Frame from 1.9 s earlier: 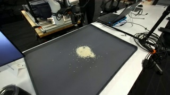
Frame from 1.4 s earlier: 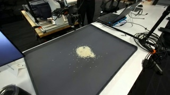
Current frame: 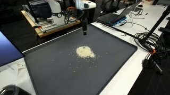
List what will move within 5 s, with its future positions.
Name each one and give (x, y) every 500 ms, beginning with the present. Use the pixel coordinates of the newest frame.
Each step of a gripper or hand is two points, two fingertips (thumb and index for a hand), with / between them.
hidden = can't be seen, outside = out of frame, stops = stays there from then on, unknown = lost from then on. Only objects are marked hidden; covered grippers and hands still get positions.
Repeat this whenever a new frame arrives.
gripper: (85, 35)/(84, 31) (82, 43)/(80, 37) (80, 47)/(79, 41) (80, 49)/(79, 43) (80, 50)/(79, 44) (80, 51)/(79, 45) (81, 51)/(80, 46) (81, 52)/(80, 48) (80, 52)/(80, 49) (80, 51)/(80, 50) (80, 51)/(80, 50)

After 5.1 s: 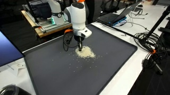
gripper: (80, 51)/(80, 50) (80, 51)/(80, 49) (81, 50)/(80, 44) (79, 47)/(81, 41) (79, 45)/(83, 40) (77, 42)/(85, 38) (78, 38)/(85, 37) (83, 34)/(88, 33) (89, 29)/(93, 30) (91, 27)/(94, 30) (96, 32)/(98, 34)

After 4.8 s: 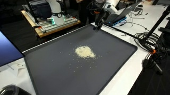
hand on the right: outside (97, 1)/(97, 3) (96, 3)/(96, 7) (91, 4)/(92, 9) (86, 4)/(87, 9) (80, 2)/(81, 6) outside outside outside outside outside
gripper: (94, 30)/(96, 32) (99, 36)/(99, 36) (99, 41)/(98, 38) (96, 46)/(96, 40) (92, 52)/(93, 43) (87, 55)/(89, 46) (81, 60)/(84, 49) (79, 63)/(82, 51) (74, 55)/(78, 44) (73, 50)/(77, 41) (72, 44)/(76, 37)

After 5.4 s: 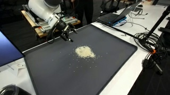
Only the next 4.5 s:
gripper: (73, 41)/(77, 34) (73, 43)/(77, 35) (72, 45)/(77, 38) (74, 45)/(79, 38) (74, 42)/(79, 36) (77, 37)/(81, 32) (78, 34)/(83, 30) (78, 35)/(82, 31) (76, 34)/(80, 30) (77, 27)/(81, 24)

